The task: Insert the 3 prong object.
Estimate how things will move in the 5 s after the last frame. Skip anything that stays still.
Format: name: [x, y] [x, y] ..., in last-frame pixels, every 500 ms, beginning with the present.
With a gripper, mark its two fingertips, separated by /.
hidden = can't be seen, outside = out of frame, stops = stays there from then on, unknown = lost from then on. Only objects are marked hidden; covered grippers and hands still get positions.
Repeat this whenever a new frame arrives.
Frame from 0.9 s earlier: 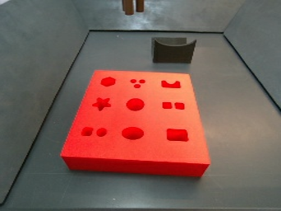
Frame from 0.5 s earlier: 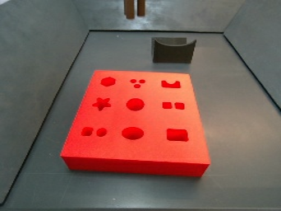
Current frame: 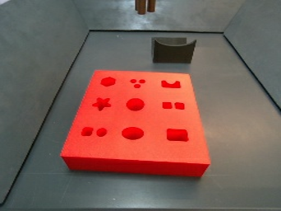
brown three-prong peg: [144, 5] [147, 6] [147, 21] [148, 36] [143, 47] [141, 52] [142, 59] [138, 60] [138, 59] [139, 59] [141, 59]
robot gripper: outside outside outside [135, 37]/[162, 36] [131, 49]/[157, 47] [129, 54]/[155, 52] [131, 61]/[156, 57] [128, 62]/[152, 57] [128, 62]/[153, 58] [127, 62]/[153, 58] [130, 62]/[155, 58]

